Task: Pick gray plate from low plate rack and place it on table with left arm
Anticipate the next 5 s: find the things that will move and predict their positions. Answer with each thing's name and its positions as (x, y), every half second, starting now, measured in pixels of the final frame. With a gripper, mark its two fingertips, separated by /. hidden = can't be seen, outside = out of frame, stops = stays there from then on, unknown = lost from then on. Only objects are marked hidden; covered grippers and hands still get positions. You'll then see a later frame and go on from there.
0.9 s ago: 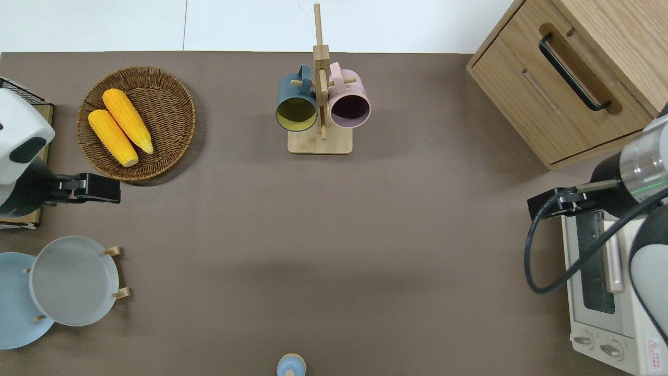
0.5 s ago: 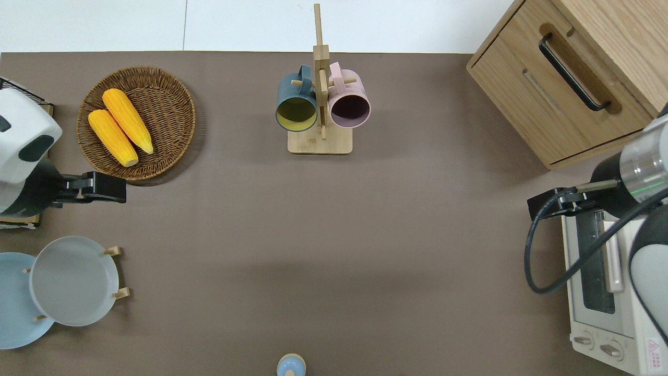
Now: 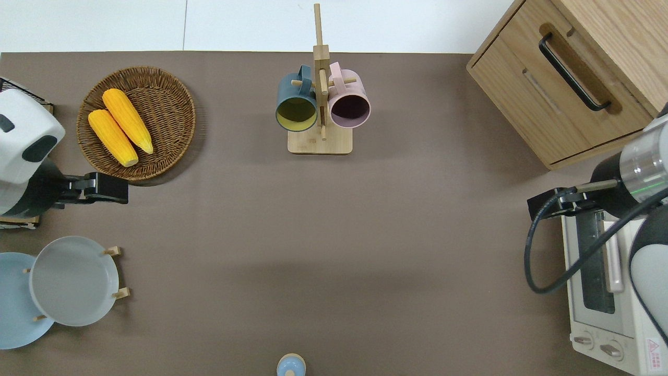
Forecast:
gray plate: (74, 281) (74, 281) (74, 281) (74, 281) (74, 281) (74, 281) (75, 281) (71, 279) (59, 280) (40, 284) (74, 274)
robot's left gripper: (125, 198)/(66, 203) (114, 211)/(53, 215) (53, 240)/outside (47, 257)/outside (62, 271)/(12, 279) (55, 277)/(28, 281) (43, 279)/(36, 280) (39, 277)/(32, 278) (23, 277)/(15, 279) outside (32, 272)/(25, 275)

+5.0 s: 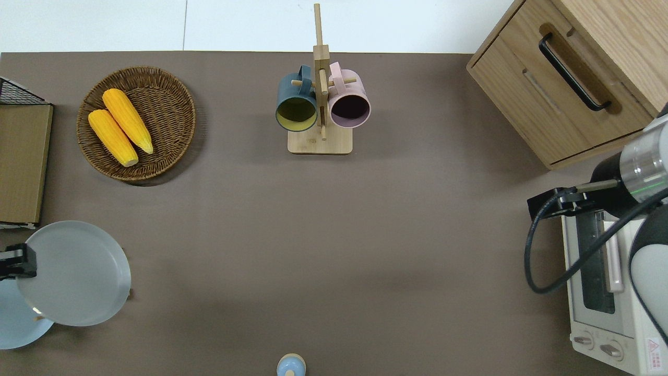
gray plate: (74, 274) (152, 269) (173, 266) (189, 263) (198, 262) (201, 261) (203, 260) (199, 262) (192, 259) stops
robot's left gripper: (32, 272)/(25, 275) (123, 267)/(116, 270) (143, 268)/(137, 271) (160, 260)/(154, 262) (173, 259)/(167, 262) (176, 259)/(170, 261) (178, 257)/(172, 259) (189, 252)/(162, 261) (194, 248)/(152, 263) (189, 229)/(145, 244) (148, 206)/(95, 215)

